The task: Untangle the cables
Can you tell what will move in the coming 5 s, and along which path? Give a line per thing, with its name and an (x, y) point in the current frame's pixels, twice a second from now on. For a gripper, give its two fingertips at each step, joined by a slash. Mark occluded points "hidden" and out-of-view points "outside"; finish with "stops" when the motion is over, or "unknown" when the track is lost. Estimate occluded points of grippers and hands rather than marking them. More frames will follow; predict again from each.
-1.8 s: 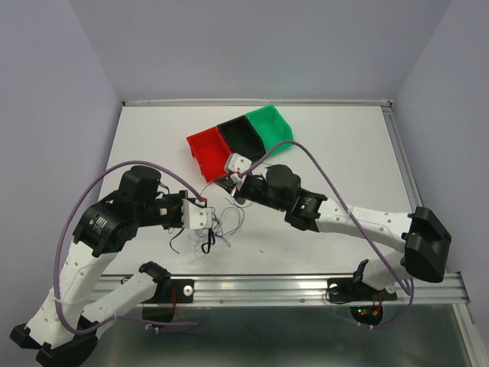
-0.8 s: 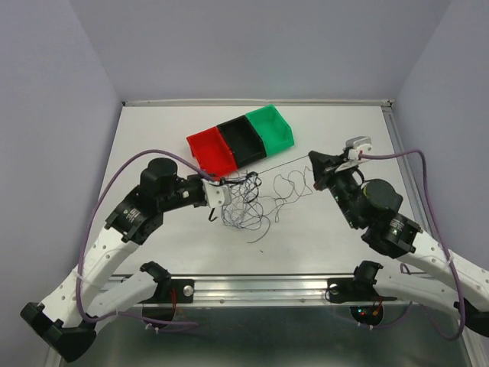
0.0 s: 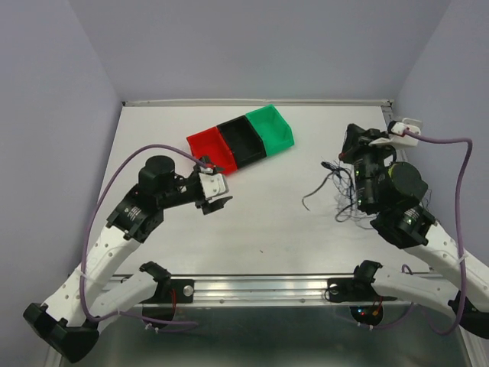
thick black cable: (336, 188) (315, 174) (293, 160) (295, 149) (300, 142) (284, 143) (263, 147) (233, 162) (189, 195) (176, 188) (168, 180)
tangle of thin blue wires: (359, 200) (331, 191) (302, 181) (303, 177) (307, 172) (299, 177) (287, 184) (274, 195) (257, 213) (248, 208) (248, 206)
single thin dark wire: (368, 195) (340, 185) (311, 174) (311, 170) (316, 165) (313, 168) (309, 172) (308, 179) (312, 193) (301, 199) (307, 200)
robot's left gripper: (225, 170)/(233, 196) (259, 167)/(265, 187) (273, 161)/(277, 182) (295, 164)/(298, 176) (295, 160)/(299, 173) (294, 170)/(294, 170) (262, 164)/(262, 164) (170, 164)/(170, 164) (148, 171)/(148, 171) (140, 154)/(140, 154) (130, 147)/(130, 147)
robot's right gripper: (349, 121)/(349, 121) (300, 101)/(300, 101) (294, 91)/(294, 91) (302, 88)/(302, 88) (308, 86)/(308, 86) (319, 85)/(319, 85) (349, 95)/(349, 95) (385, 92)/(385, 92) (376, 88)/(376, 88) (368, 94)/(368, 94) (379, 108)/(401, 125)

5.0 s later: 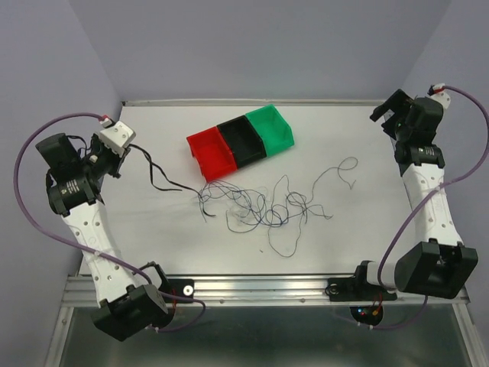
thick black cable: (168, 180) (182, 188) (196, 195) (204, 202) (212, 210) (219, 213) (214, 211) (177, 205) (148, 203) (152, 203) (152, 201)
tangle of thin blue wires: (248, 206) (248, 206) (248, 206) (253, 208) (257, 209) (261, 209) (246, 209) (196, 202) (167, 198) (173, 202) (170, 201)
single thin dark wire: (307, 200) (306, 201) (304, 202) (302, 201) (301, 200) (301, 198) (297, 191) (302, 187) (319, 190) (322, 190) (323, 190)
robot's left gripper: (130, 147)/(130, 147) (139, 149)/(139, 149) (183, 164)/(183, 164) (215, 178)/(220, 189) (247, 190)/(244, 213) (268, 213)/(263, 228) (244, 191)/(244, 191) (167, 168)/(167, 168) (175, 176)/(175, 176) (181, 170)/(188, 185) (200, 162)/(206, 180)
robot's right gripper: (379, 108)/(400, 125) (329, 140)/(350, 146) (274, 187)/(293, 183) (289, 180)/(289, 180) (293, 171)/(293, 171) (293, 170)/(293, 170) (313, 164)/(313, 164) (369, 157)/(369, 157) (341, 165)/(343, 166) (298, 170)/(323, 172) (298, 189)/(323, 187)

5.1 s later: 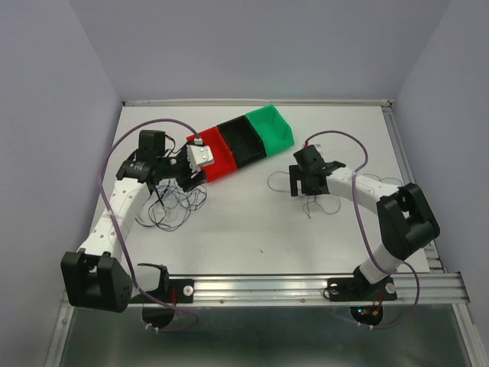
single thin dark wire: (323, 190) (312, 185) (303, 171) (297, 161) (300, 161) (305, 164) (310, 171) (311, 175) (315, 177) stops
robot's left gripper: (201, 163)/(207, 181) (208, 161)/(213, 179) (223, 152)/(229, 168) (237, 140)/(245, 157) (277, 142)/(280, 149) (272, 145)/(272, 145) (274, 174)/(274, 174) (292, 172)/(292, 172) (292, 176)/(292, 176) stops
robot's right gripper: (298, 192)/(323, 190) (309, 193)/(309, 193) (271, 162)/(271, 162) (275, 141)/(275, 141) (279, 139)/(279, 139) (322, 143)/(322, 143) (330, 168)/(331, 168) (331, 182)/(355, 188) (328, 180)/(351, 188) (329, 162)/(351, 172) (324, 154)/(336, 158)

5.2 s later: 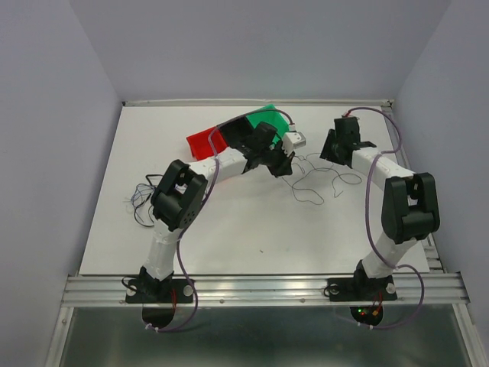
single thin dark wire: (319, 177) (326, 177) (329, 180) (331, 182) (327, 184) (320, 185) (313, 190) (308, 194) (304, 198) stops
robot's left gripper: (292, 173)/(292, 173) (296, 168)/(296, 168) (301, 178)/(301, 178) (301, 178)/(301, 178) (299, 179)/(299, 179) (298, 179)/(298, 179) (295, 175)/(295, 175) (289, 179)/(294, 188) (288, 185)/(292, 194) (291, 185)/(295, 194) (297, 188)/(300, 194)
robot's right gripper: (324, 155)/(333, 158) (346, 166)/(346, 166) (339, 177)/(355, 183) (337, 174)/(359, 183) (343, 171)/(358, 179) (333, 176)/(333, 176) (315, 187)/(315, 187) (312, 181)/(312, 181) (313, 185)/(313, 185) (314, 184)/(314, 184) (316, 181)/(316, 181)

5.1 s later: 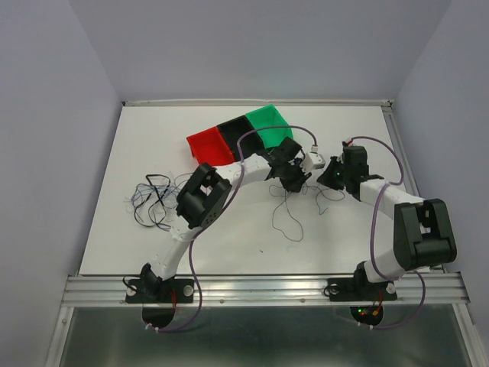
single thin dark wire: (303, 201) (283, 188) (247, 158) (208, 135) (188, 136) (195, 140) (217, 143) (212, 143) (212, 136) stops
robot's left gripper: (298, 189)/(299, 191) (288, 183)/(288, 183) (246, 133)/(246, 133) (213, 117)/(213, 117) (190, 120)/(190, 120) (194, 134)/(194, 134) (213, 134)/(213, 134) (213, 131)/(213, 131) (214, 120)/(214, 120) (218, 126)/(218, 126) (217, 134)/(217, 134)
robot's right gripper: (316, 180)/(316, 180) (311, 181)/(316, 183) (296, 165)/(314, 169) (295, 161)/(312, 164) (294, 160)/(311, 163) (292, 161)/(309, 164) (292, 165)/(308, 167) (283, 169)/(298, 169) (228, 186)/(241, 179) (205, 179)/(217, 169) (208, 162)/(213, 159)

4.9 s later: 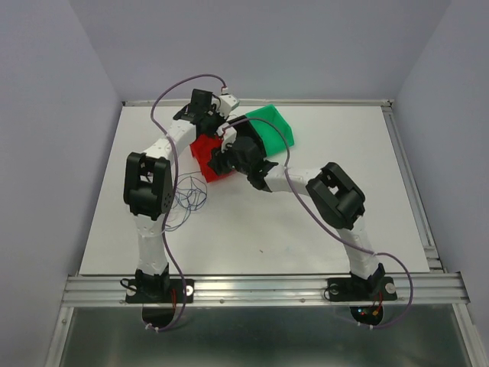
single thin dark wire: (214, 138) (212, 144) (202, 148) (208, 151) (211, 153) (211, 155) stops
robot's left gripper: (218, 131)/(218, 131) (214, 144)/(214, 144) (203, 146)/(203, 146) (205, 150)/(205, 150) (206, 151)/(206, 151) (208, 155)/(208, 155) (208, 154)/(208, 154) (207, 154)/(207, 154) (205, 147)/(205, 147) (204, 152)/(204, 152) (201, 151)/(205, 152)
robot's right gripper: (207, 164)/(214, 159) (212, 163)/(213, 163) (215, 158)/(215, 158) (219, 153)/(219, 153) (227, 137)/(235, 135) (222, 134)/(231, 134) (216, 131)/(221, 132) (219, 135)/(219, 135) (215, 139)/(215, 139) (209, 158)/(209, 158) (211, 165)/(211, 165)

